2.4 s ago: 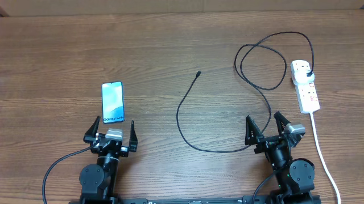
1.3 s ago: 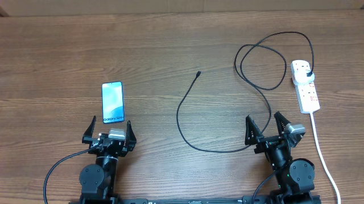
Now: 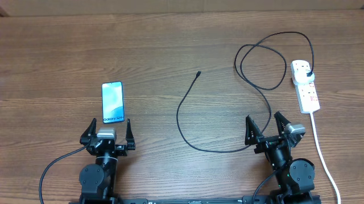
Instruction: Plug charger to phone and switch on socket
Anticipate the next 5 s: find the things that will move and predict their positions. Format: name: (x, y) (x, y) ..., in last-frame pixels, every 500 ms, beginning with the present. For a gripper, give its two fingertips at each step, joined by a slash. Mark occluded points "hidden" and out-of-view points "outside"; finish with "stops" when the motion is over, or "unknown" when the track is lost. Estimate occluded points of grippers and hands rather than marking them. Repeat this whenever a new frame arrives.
robot's left gripper: (97, 119)/(128, 120) (92, 116)/(125, 117) (97, 100)/(131, 105) (104, 94)/(136, 100) (111, 98)/(142, 104) (115, 95)/(144, 98) (115, 92)/(143, 94) (116, 95)/(144, 96) (98, 99)/(126, 91) (96, 98)/(123, 88) (89, 90)/(118, 82)

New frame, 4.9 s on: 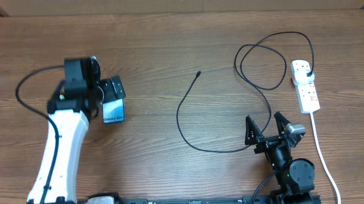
blue-screen smartphone: (113, 103) (113, 103) (113, 103) (113, 103) (113, 103) (113, 103) (113, 103) (113, 103) (114, 103) (114, 103) (123, 103)
robot's left gripper: (91, 93)/(119, 85) (91, 98)/(119, 90) (94, 102)/(120, 95) (99, 104)/(124, 97) (102, 102)/(126, 96) (102, 100)/(126, 94) (103, 100)/(126, 94) (104, 101)/(125, 95) (104, 106)/(126, 99) (105, 105)/(125, 100) (114, 105)/(132, 100)

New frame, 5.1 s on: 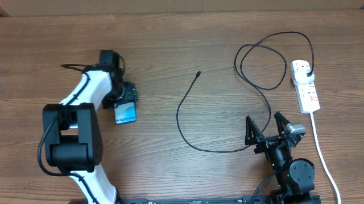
blue-screen smartphone: (125, 103) (146, 105) (146, 105) (146, 105) (146, 105) (146, 105) (148, 105) (152, 102) (156, 95) (159, 90) (162, 86)
robot's left gripper: (117, 104)/(135, 100) (138, 105)/(156, 105) (137, 105)/(158, 105) (136, 105)/(160, 105) (136, 105)/(161, 105) (139, 104)/(158, 103) (140, 104)/(159, 103) (144, 100)/(163, 98) (150, 95)/(167, 87) (153, 91)/(164, 76) (158, 89)/(167, 73)

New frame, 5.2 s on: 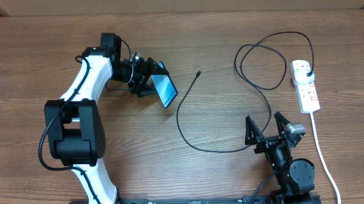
blue-screen smartphone: (163, 84) (152, 90) (141, 96) (138, 103) (137, 108) (137, 108) (137, 108) (137, 108) (143, 101) (146, 98) (149, 94)
robot's left gripper: (158, 89)/(167, 73) (155, 90)/(164, 75) (130, 98)/(145, 87) (128, 108)/(145, 99) (125, 113)/(146, 101) (125, 114)/(146, 102) (128, 112)/(145, 102) (129, 111)/(146, 102) (137, 105)/(153, 95) (153, 102)/(167, 90) (149, 99)/(158, 82)

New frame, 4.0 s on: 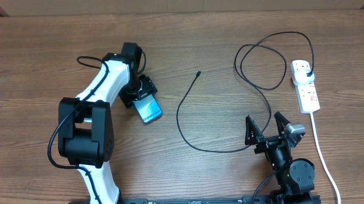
blue-screen smartphone: (143, 101) (146, 98) (149, 94) (152, 90) (155, 89) (159, 87) (162, 86) (163, 85) (164, 84) (165, 83) (164, 89)
robot's left gripper: (137, 105)/(153, 95) (153, 102)/(167, 90) (149, 99)/(158, 82) (152, 99)/(158, 80) (154, 98)/(160, 79) (160, 96)/(164, 76) (161, 95)/(165, 75) (162, 94)/(164, 74) (163, 93)/(165, 73) (164, 93)/(166, 72) (159, 99)/(163, 79)
robot's right gripper: (249, 117)/(275, 113) (249, 117)/(275, 113) (249, 117)/(275, 113) (249, 117)/(275, 113) (249, 117)/(275, 113) (249, 117)/(275, 113) (249, 117)/(275, 113) (249, 117)/(275, 113) (248, 118)/(274, 113) (241, 122)/(263, 120) (235, 104)/(258, 104)

